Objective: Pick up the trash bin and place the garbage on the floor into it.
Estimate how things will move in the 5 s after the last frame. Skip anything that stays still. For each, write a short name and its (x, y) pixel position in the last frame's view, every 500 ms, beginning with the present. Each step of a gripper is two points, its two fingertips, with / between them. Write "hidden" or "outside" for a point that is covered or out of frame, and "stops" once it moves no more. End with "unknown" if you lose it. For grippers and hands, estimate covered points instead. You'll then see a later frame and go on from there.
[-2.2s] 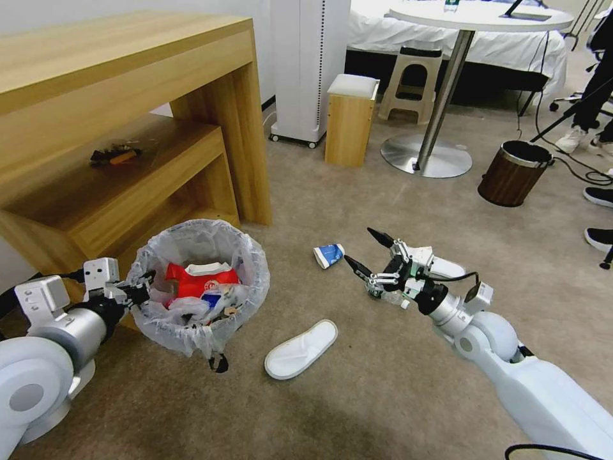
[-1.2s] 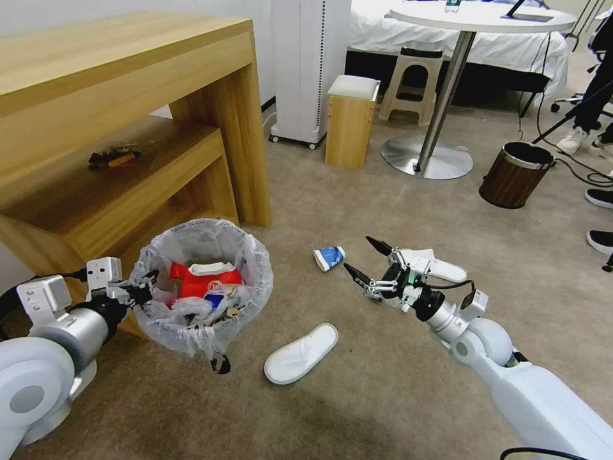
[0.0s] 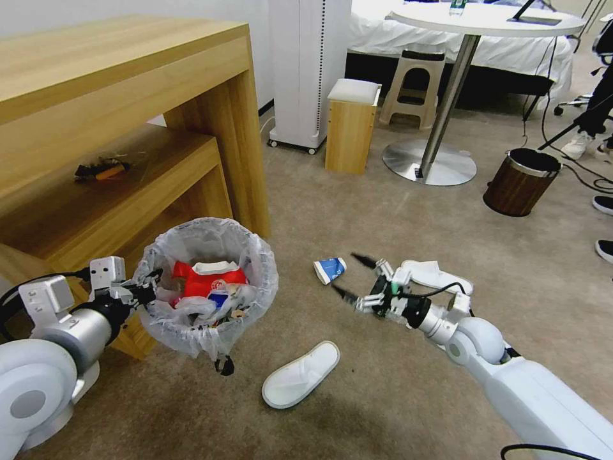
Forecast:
robot's right gripper: (352, 258)/(333, 289) (330, 317)/(327, 357) (322, 323)/(320, 360) (321, 337)/(324, 373) (315, 346)/(320, 382) (315, 348)/(321, 383) (310, 348)/(316, 382) (308, 347)/(312, 380) (303, 348)/(307, 381) (300, 353)/(306, 387) (300, 355)/(306, 387)

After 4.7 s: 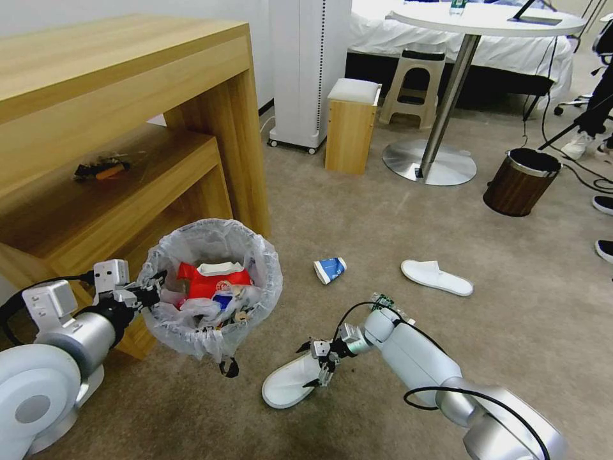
trash bin with plastic liner: (210, 291) (210, 291) (210, 291) (210, 291) (210, 291) (211, 290) (211, 289) (210, 289) (227, 301) (245, 313) (251, 315)
white slipper: (300, 375) (299, 374) (299, 374) (298, 365) (296, 358) (303, 336) (319, 295) (329, 251) (283, 216) (238, 181) (218, 193)
robot's left gripper: (165, 274)/(165, 274) (165, 274)/(165, 274) (165, 274)/(165, 274) (165, 274)/(165, 274) (164, 273)/(164, 273) (164, 273)/(165, 273) (166, 272)/(166, 272) (165, 272)/(165, 272) (174, 278)/(174, 278) (199, 289)/(200, 289) (218, 293)/(218, 293)
robot's right gripper: (299, 353)/(306, 387) (301, 360)/(305, 384) (301, 368)/(303, 379) (301, 363)/(302, 366) (299, 357)/(299, 357) (298, 337)/(298, 337) (324, 300)/(324, 300) (338, 249)/(338, 249) (309, 198)/(309, 198) (258, 187)/(258, 187) (224, 230)/(224, 231)

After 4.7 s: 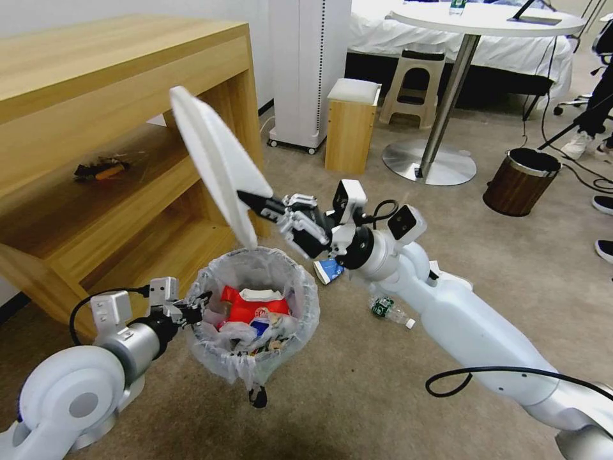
trash bin with plastic liner: (252, 318) (251, 313) (250, 309) (249, 307) (245, 307) (240, 309) (236, 309) (233, 306) (232, 306) stops
white slipper: (219, 167) (217, 211) (214, 256) (231, 319) (234, 334) (230, 334) (227, 335) (226, 333) stops
plastic bottle with green label: (392, 310) hidden hidden hidden (392, 310) (392, 310) (392, 310) (392, 310) (388, 310) (377, 307) (366, 304)
blue and white paper cup: (329, 270) hidden hidden hidden (329, 270) (329, 270) (329, 270) (329, 270) (327, 270) (315, 270) (304, 269)
robot's left gripper: (209, 295)/(209, 295) (217, 292)/(217, 292) (208, 286)/(208, 286) (207, 285)/(208, 285) (201, 286)/(202, 286) (197, 289)/(197, 289) (189, 291)/(189, 291) (186, 289)/(187, 289) stops
robot's right gripper: (241, 196)/(241, 196) (222, 250)/(222, 250) (233, 272)/(233, 273) (239, 258)/(240, 287) (264, 218)/(261, 269) (353, 162)/(338, 196) (439, 154)/(402, 168) (485, 160)/(444, 173) (481, 165)/(441, 179) (478, 168)/(438, 181) (475, 169)/(436, 181)

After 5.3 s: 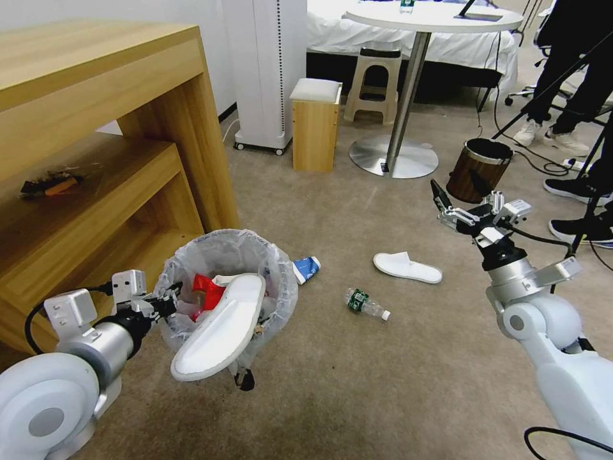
trash bin with plastic liner: (227, 301) (227, 301) (228, 301) (230, 302) (230, 302) (231, 303) (229, 309) (227, 324) (231, 334) (230, 331) (229, 328)
white slipper: (220, 328) (220, 328) (222, 328) (222, 329) (223, 330) (223, 330) (221, 336) (219, 350) (223, 356) (222, 351) (221, 347)
plastic bottle with green label: (366, 304) (368, 320) (373, 341) (377, 362) (379, 374) (382, 386) stops
blue and white paper cup: (304, 269) (304, 282) (305, 299) (306, 316) (306, 325) (306, 335) stops
robot's left gripper: (180, 286)/(181, 286) (180, 285)/(181, 285) (182, 286)/(182, 286) (183, 285)/(183, 285) (184, 286)/(184, 286) (184, 286)/(184, 286) (182, 290)/(182, 290) (179, 302)/(179, 302) (184, 314)/(184, 314) (196, 321)/(196, 321) (185, 315)/(185, 315)
robot's right gripper: (472, 171)/(434, 183) (471, 172)/(433, 184) (471, 172)/(433, 184) (471, 172)/(432, 185) (468, 176)/(430, 189) (429, 216)/(395, 233) (410, 275)/(386, 297) (397, 306)/(378, 332) (384, 326)/(373, 355) (385, 339)/(381, 372) (384, 353)/(379, 384)

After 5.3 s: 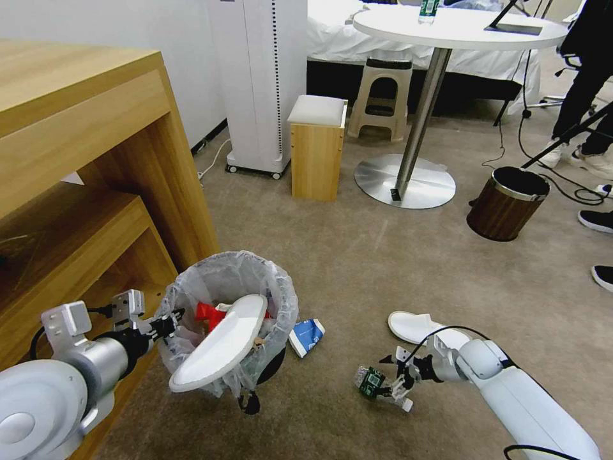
trash bin with plastic liner: (229, 326) (227, 322) (228, 321) (229, 321) (229, 321) (231, 323) (234, 329) (239, 335) (240, 333) (238, 330) (237, 330)
white slipper: (220, 344) (219, 340) (220, 340) (221, 339) (221, 339) (223, 341) (227, 347) (231, 353) (232, 351) stops
plastic bottle with green label: (382, 388) (382, 388) (383, 386) (384, 384) (384, 384) (382, 358) (374, 294) (337, 232) (273, 228) (229, 253) (224, 276)
robot's left gripper: (182, 312)/(182, 312) (181, 309)/(181, 309) (183, 307)/(183, 307) (183, 307)/(183, 307) (182, 307)/(182, 307) (184, 307)/(184, 307) (187, 313)/(187, 313) (194, 320)/(195, 320) (196, 317)/(196, 317) stops
robot's right gripper: (382, 363)/(376, 393) (385, 373)/(375, 401) (391, 372)/(377, 398) (388, 371)/(373, 396) (377, 377)/(370, 391) (373, 366)/(371, 371) (367, 290)/(364, 294) (330, 224)/(328, 229) (253, 218)/(252, 224) (200, 255)/(198, 262) (213, 258)/(208, 279)

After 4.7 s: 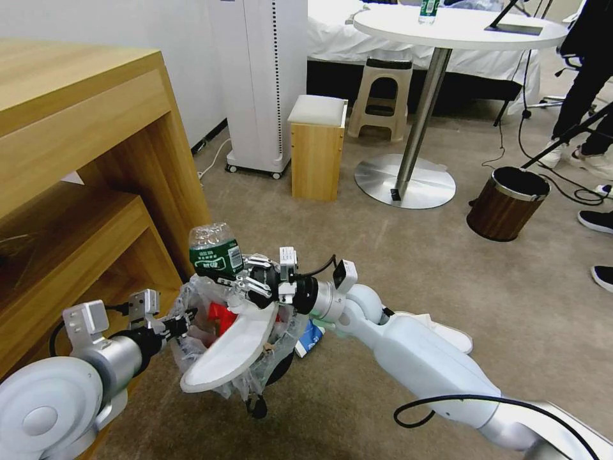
trash bin with plastic liner: (238, 330) (237, 330) (237, 330) (231, 324) (220, 322) stops
white slipper: (231, 347) (230, 348) (235, 341) (229, 335) (218, 334) stops
plastic bottle with green label: (219, 264) (227, 284) (213, 316) (205, 316) (193, 315) stops
robot's left gripper: (195, 312)/(196, 312) (194, 313)/(194, 312) (194, 312)/(194, 312) (185, 308)/(185, 308) (174, 308)/(175, 307) stops
robot's right gripper: (204, 263)/(202, 271) (217, 253)/(210, 281) (232, 244)/(223, 288) (277, 218)/(261, 253) (333, 233)/(311, 256) (336, 272)/(315, 290) (322, 301)/(305, 322) (323, 315)/(303, 332) (326, 320)/(303, 334) (329, 324)/(306, 336) (323, 323)/(301, 337)

